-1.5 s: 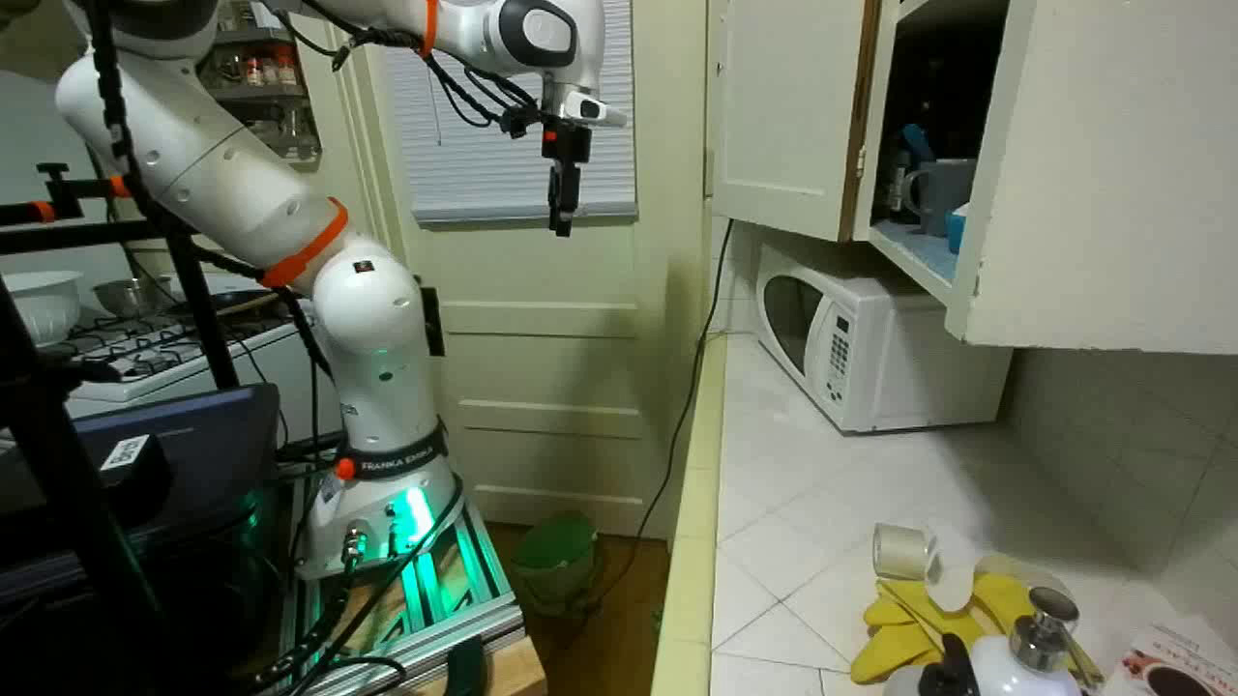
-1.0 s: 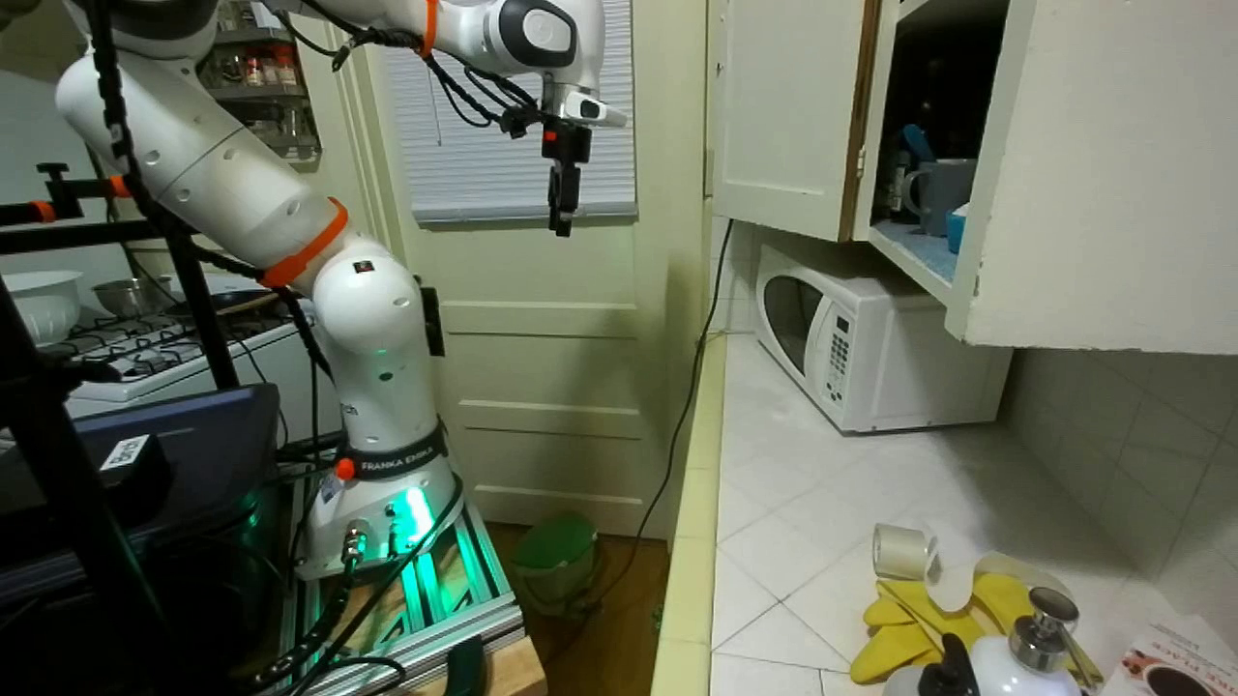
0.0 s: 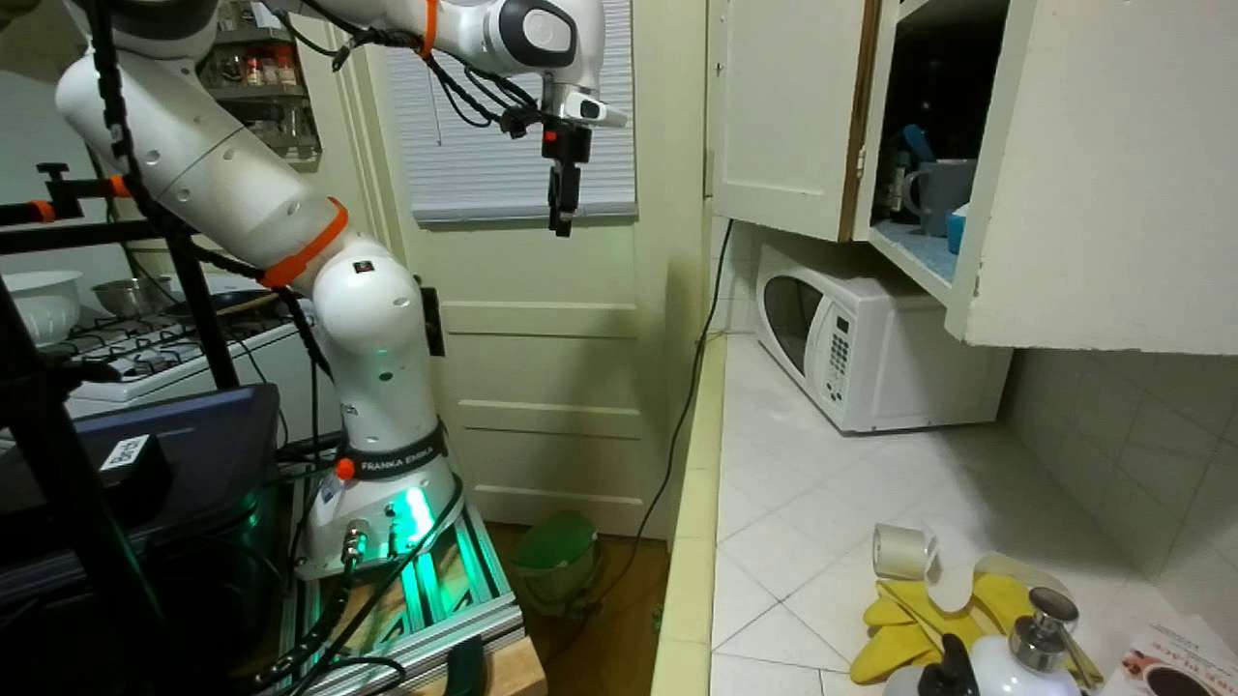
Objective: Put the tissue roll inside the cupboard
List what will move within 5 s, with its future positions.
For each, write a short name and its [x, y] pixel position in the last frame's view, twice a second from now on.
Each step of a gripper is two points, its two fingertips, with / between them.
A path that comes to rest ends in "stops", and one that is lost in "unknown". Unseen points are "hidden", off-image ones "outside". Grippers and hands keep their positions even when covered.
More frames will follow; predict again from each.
gripper: [565, 237]/[557, 232] [592, 245]/[585, 241] [651, 311]/[646, 310] [656, 369]/[654, 371] [702, 426]/[675, 426] [734, 516]/[693, 502] [783, 521]/[729, 508] [883, 500]/[812, 502] [916, 486]/[842, 499] [908, 489]/[841, 500] [915, 508]/[850, 521]

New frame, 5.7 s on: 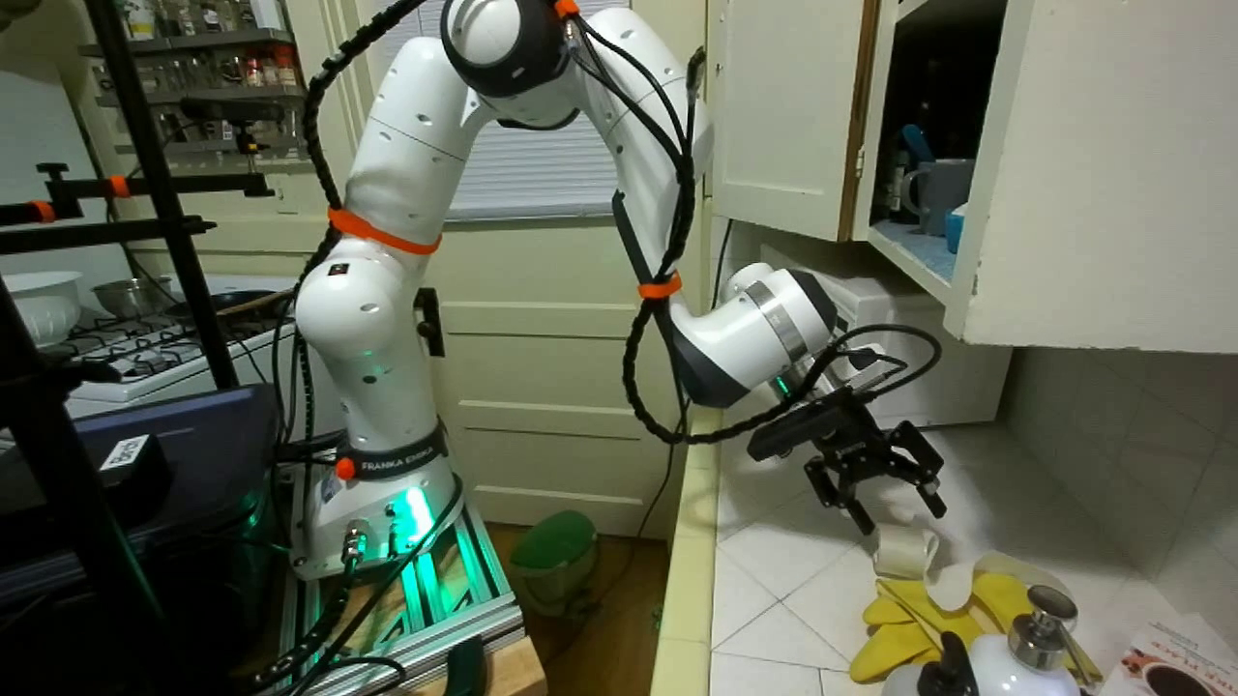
white tissue roll: [903, 551] [907, 551] [907, 551] [907, 551] [909, 551] [897, 528] [880, 497] [822, 407] [792, 321] [792, 221] [793, 158]
gripper: [939, 513]/[872, 530] [939, 506]/[874, 527] [930, 521]/[865, 541] [939, 517]/[876, 539] [933, 528]/[885, 543] [928, 543]/[915, 548] [905, 497]/[893, 501] [838, 397]/[826, 401] [808, 319]/[795, 325] [811, 213]/[800, 220] [813, 139]/[804, 147]

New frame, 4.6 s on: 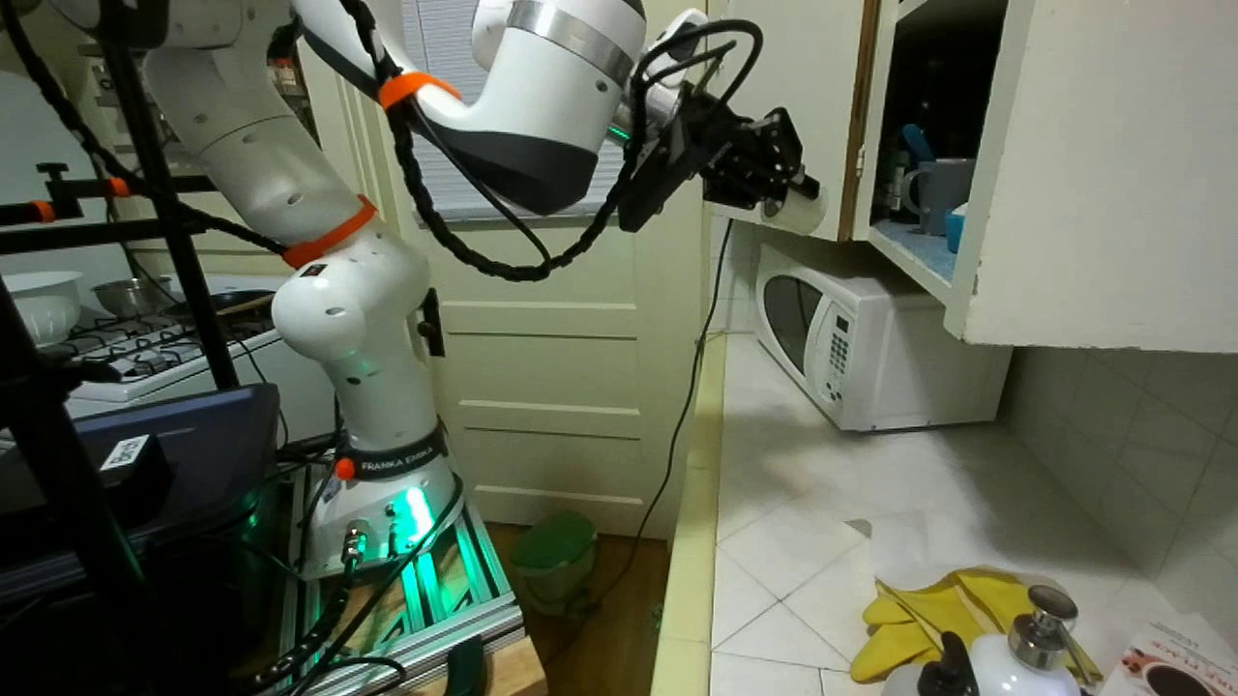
white tissue roll: [795, 203] [795, 144] [818, 37] hidden hidden hidden hidden hidden hidden hidden hidden
gripper: [814, 196]/[804, 204] [811, 139]/[803, 147] [831, 23]/[825, 35] outside outside outside outside outside outside outside outside

